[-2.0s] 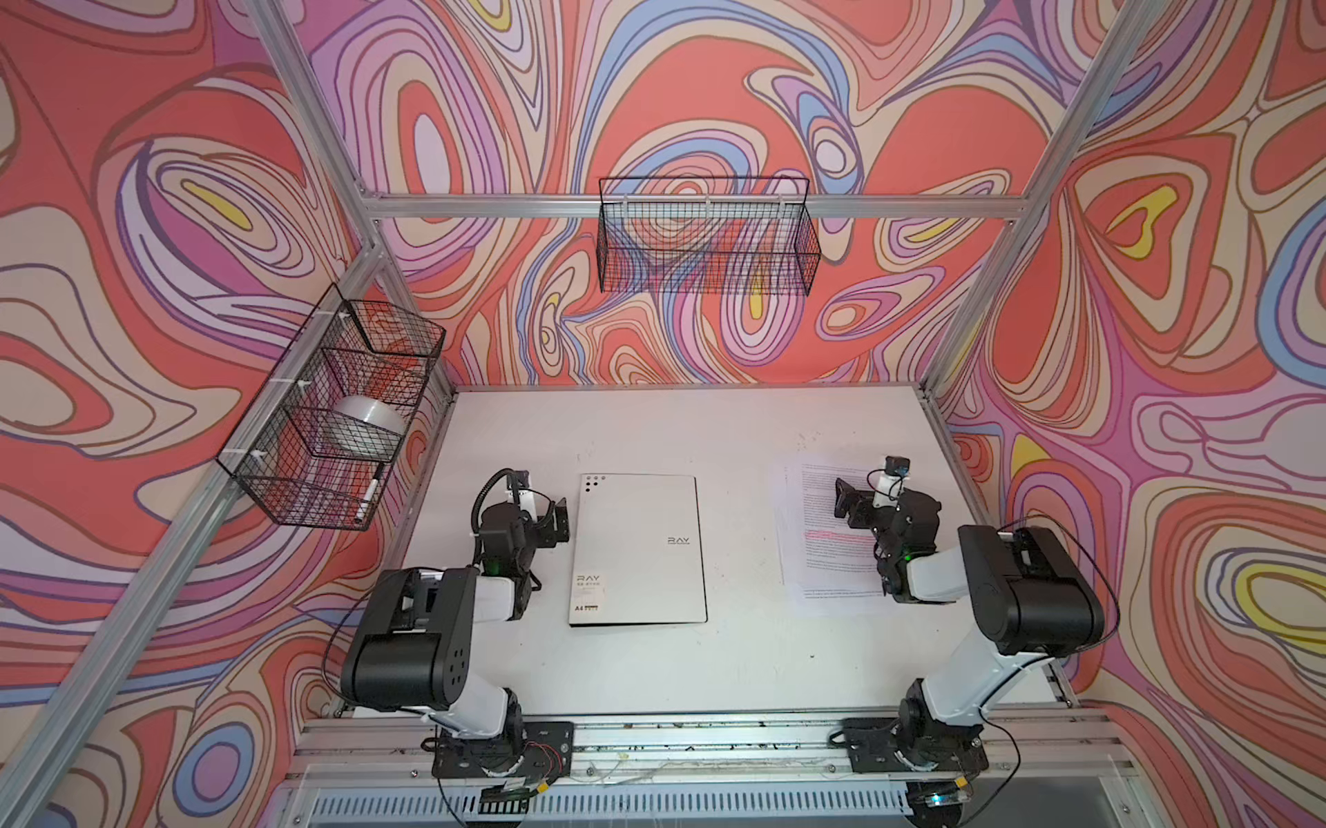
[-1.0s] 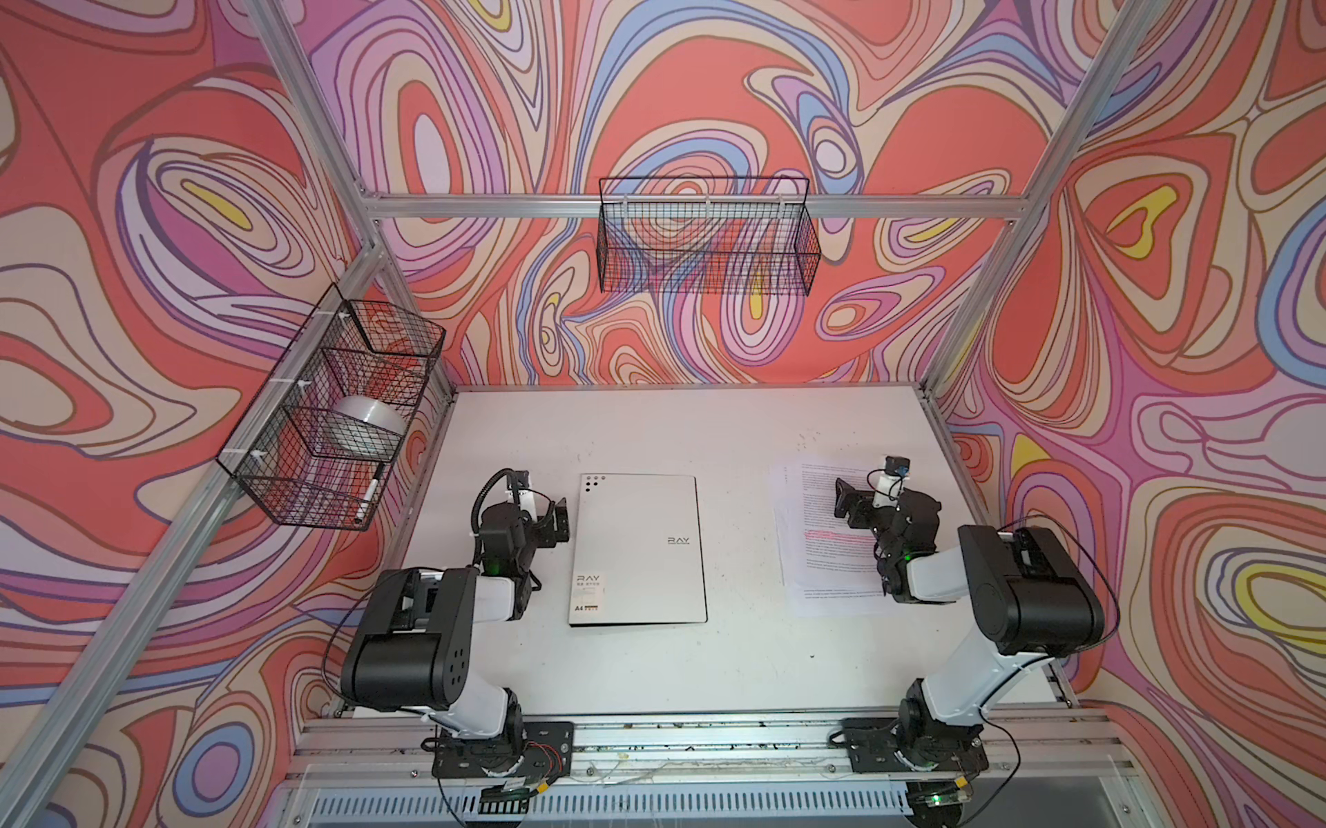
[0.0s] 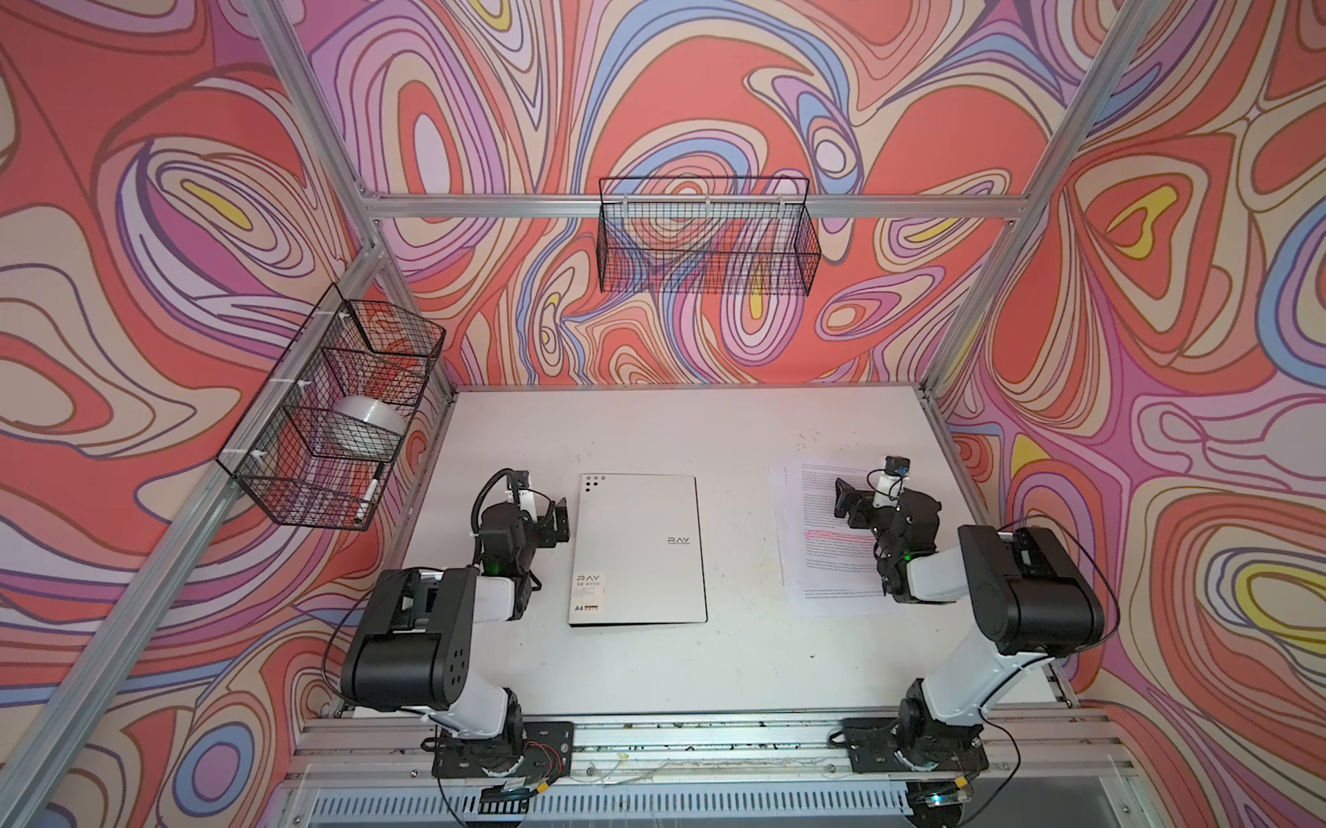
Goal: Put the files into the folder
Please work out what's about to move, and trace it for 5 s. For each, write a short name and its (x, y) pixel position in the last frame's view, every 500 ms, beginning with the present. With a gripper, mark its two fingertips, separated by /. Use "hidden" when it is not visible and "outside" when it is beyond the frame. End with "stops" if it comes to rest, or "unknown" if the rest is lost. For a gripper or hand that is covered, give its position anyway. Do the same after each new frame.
white folder with black interior: (638, 549) (638, 549) (638, 549) (638, 549) (639, 547) (640, 541) (640, 533) (640, 528) (642, 526) (634, 521) (628, 517)
robot's left gripper: (514, 502)/(563, 502) (510, 482)/(560, 483) (566, 491)/(596, 533) (593, 595)/(586, 655) (604, 566)/(605, 621) (597, 560)/(603, 613) (590, 548)/(601, 597) (584, 546)/(598, 593) (583, 542)/(600, 589) (582, 542)/(602, 588) (576, 527)/(603, 572)
robot's right gripper: (837, 481)/(881, 484) (837, 462)/(884, 466) (837, 421)/(877, 441) (790, 467)/(826, 489) (789, 488)/(825, 512) (779, 487)/(811, 512) (743, 507)/(772, 531) (705, 537)/(732, 559) (684, 545)/(708, 563) (675, 537)/(692, 554) (673, 538)/(679, 549)

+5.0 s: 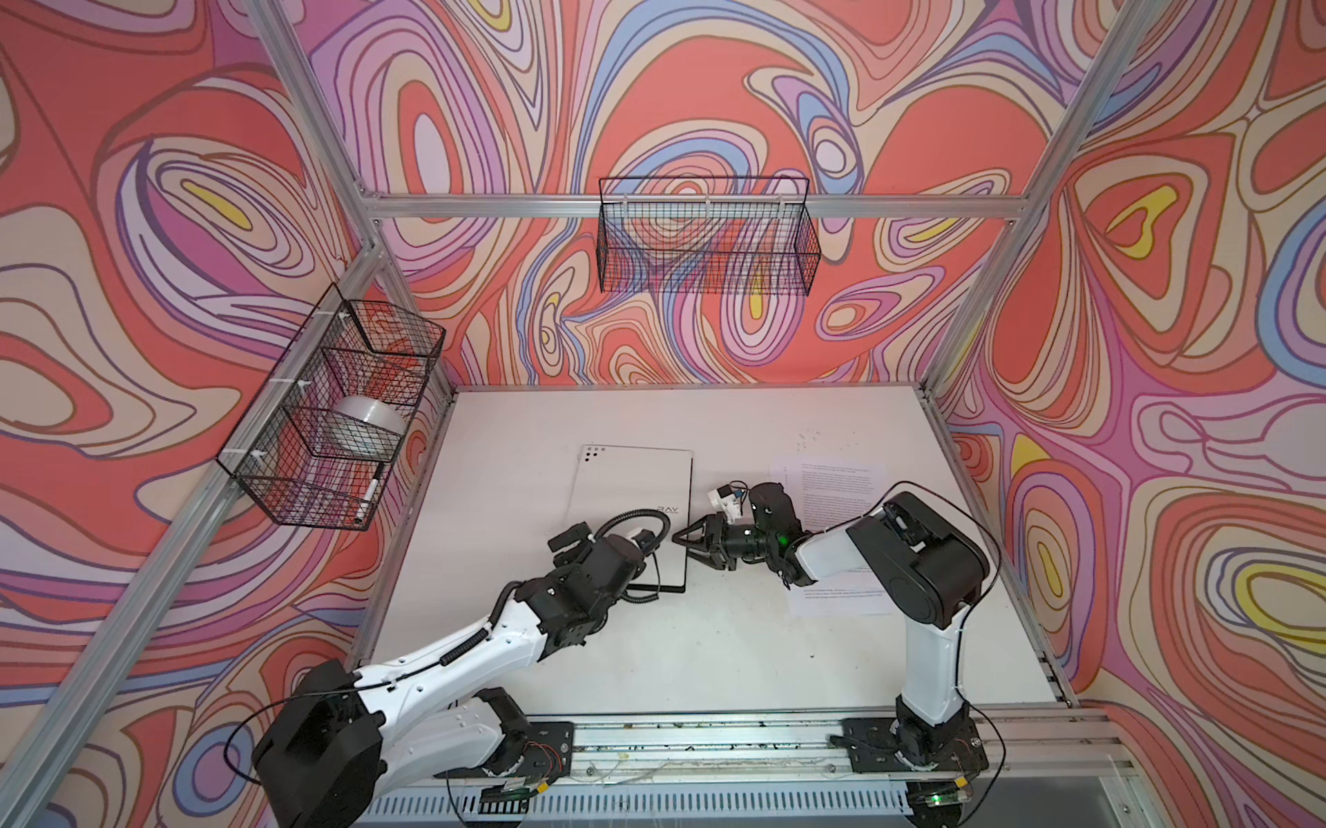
white folder with black interior: (628, 517) (620, 511) (626, 511) (639, 511) (653, 511) (667, 511) (664, 511) stops
robot's left gripper: (576, 527)/(603, 572) (545, 507)/(594, 531) (546, 516)/(595, 521) (571, 525)/(615, 525) (585, 521)/(624, 518) (584, 509)/(622, 507) (589, 493)/(626, 486) (584, 436)/(626, 429) (606, 426)/(652, 417) (596, 425)/(644, 415) (585, 426)/(630, 419)
robot's right gripper: (673, 538)/(679, 549) (669, 535)/(669, 536) (677, 531)/(677, 531) (684, 533)/(685, 534) (699, 531)/(700, 531) (708, 515)/(708, 515) (696, 505)/(702, 508) (674, 485)/(683, 491) (636, 489)/(647, 495) (619, 481)/(632, 488) (603, 479)/(617, 485)

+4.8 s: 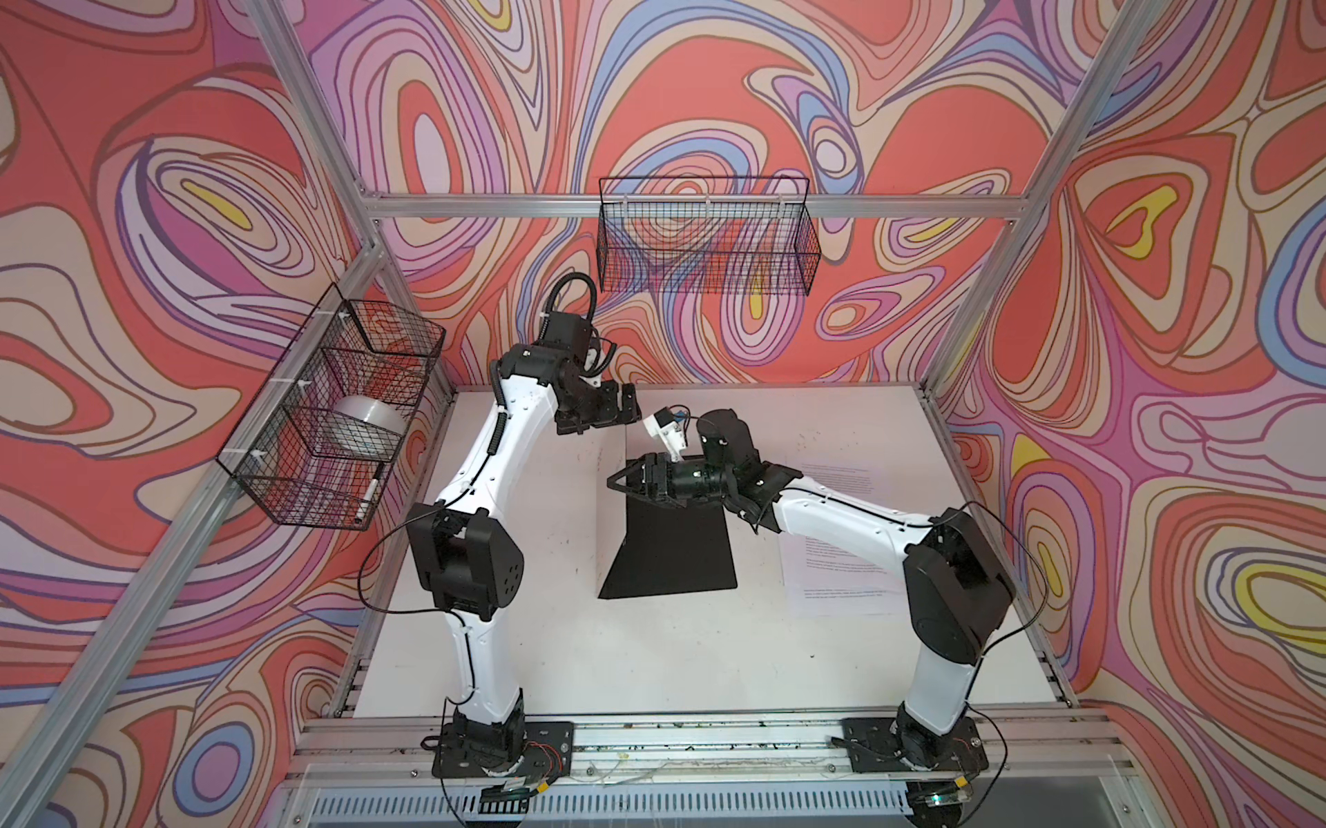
white folder with black interior: (655, 513) (655, 517) (644, 517) (632, 517) stops
robot's left gripper: (591, 425)/(639, 417) (577, 426)/(618, 422) (560, 428)/(575, 427) (549, 444)/(561, 443) (548, 458)/(560, 458) (535, 465)/(548, 466) (544, 485)/(550, 485) stops
robot's right gripper: (608, 482)/(621, 489) (597, 477)/(610, 483) (603, 480)/(617, 485) (630, 494)/(646, 497) (632, 513)/(645, 515) (633, 528)/(645, 530) (626, 530)/(637, 532) (619, 542)/(629, 543) (617, 544)/(626, 546) stops

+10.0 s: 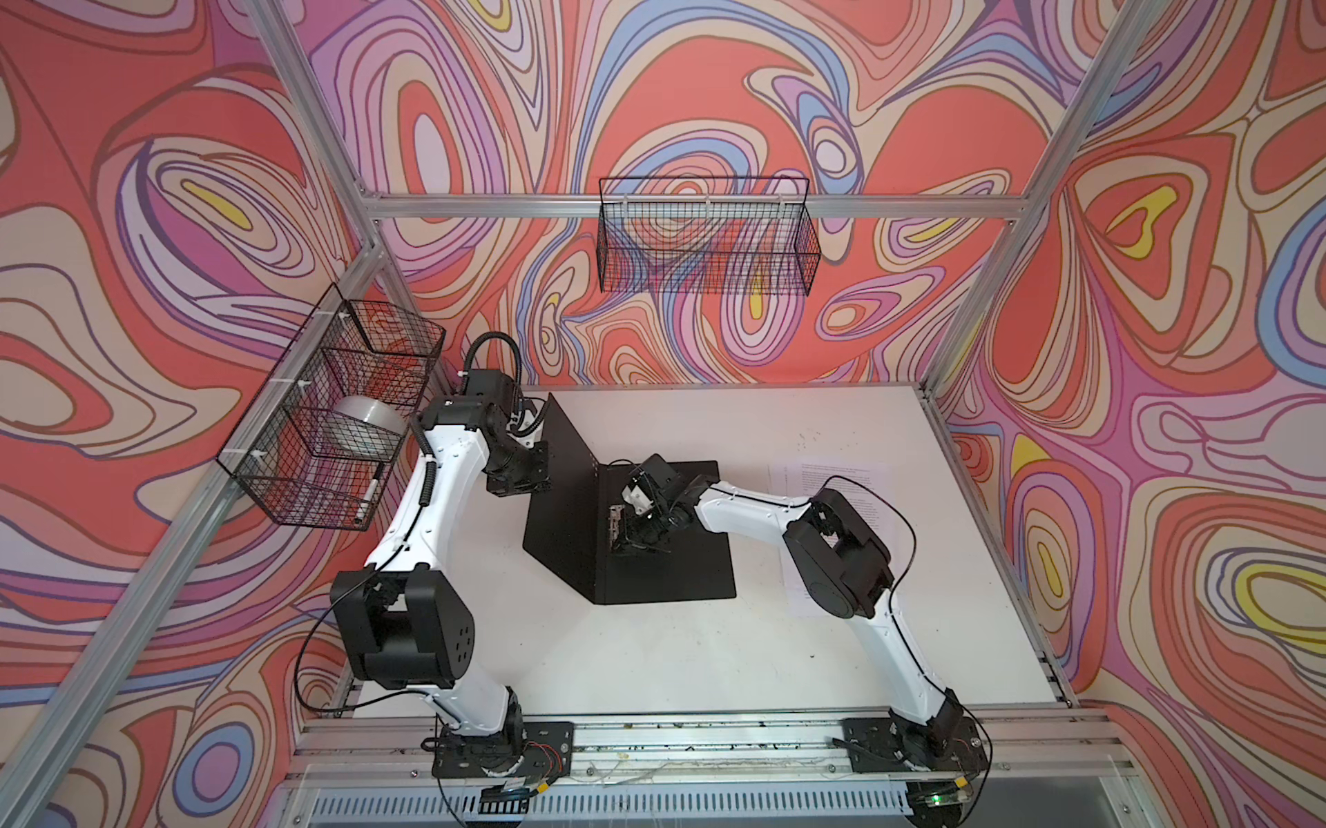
robot's right gripper: (612, 550)/(617, 551) (612, 548)/(616, 549) (613, 543)/(617, 544) (613, 544)/(615, 544) (614, 545)/(615, 545) (616, 546)/(617, 546) (617, 547)/(618, 547) (619, 544)/(620, 544) (619, 542)/(620, 542) (617, 532)/(618, 532) (612, 513)/(621, 514)

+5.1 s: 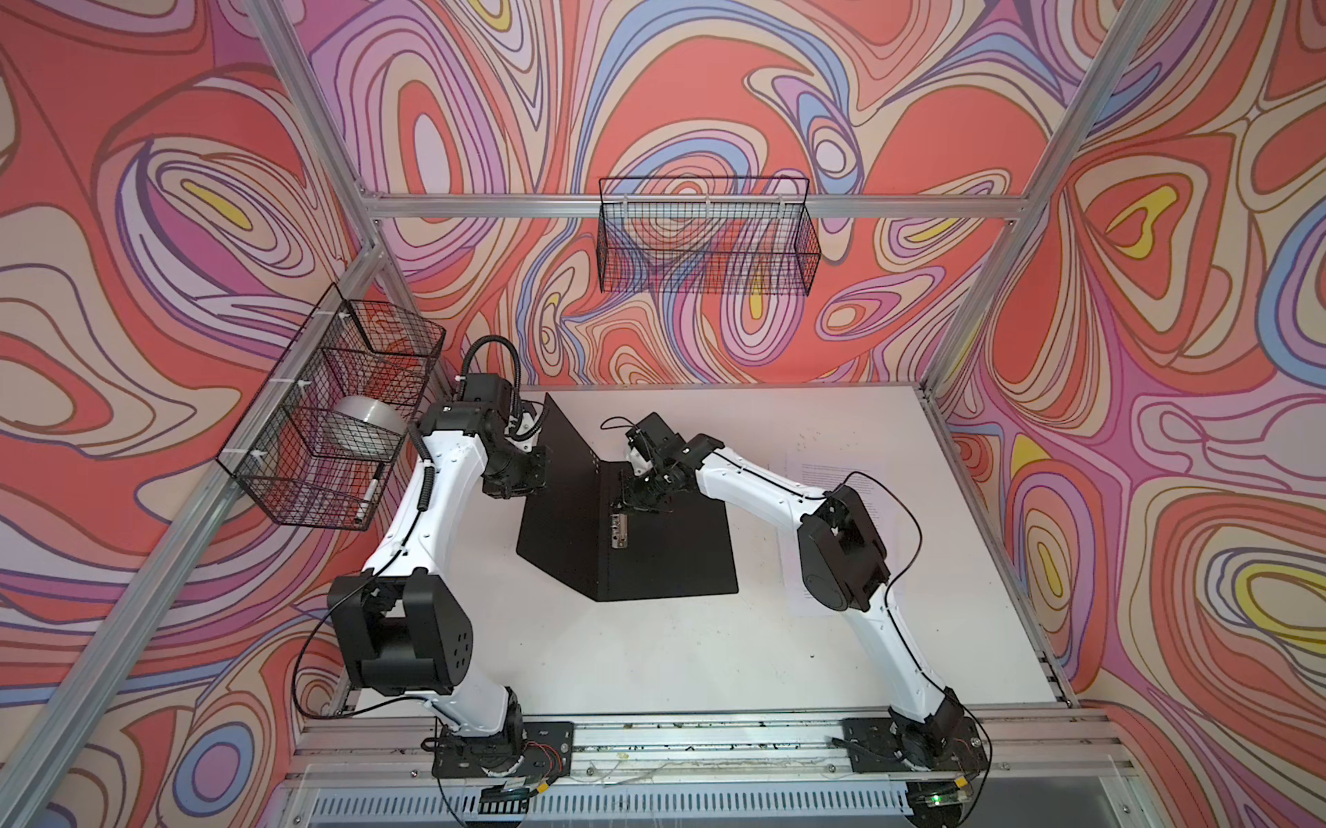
robot's left gripper: (544, 489)/(546, 489) (532, 494)/(536, 494) (518, 517)/(542, 515) (494, 525)/(534, 523) (502, 514)/(539, 512) (511, 521)/(546, 518) (513, 519)/(548, 516) (556, 501)/(590, 506) (595, 503)/(627, 512) stops
robot's right gripper: (614, 508)/(624, 510) (650, 474)/(661, 476) (667, 523)/(675, 526) (653, 525)/(658, 526) (631, 520)/(635, 522) (626, 505)/(630, 506) (619, 477)/(627, 480) (747, 453)/(766, 462) (867, 532)/(900, 554) (871, 546)/(903, 566) (870, 553)/(899, 567)

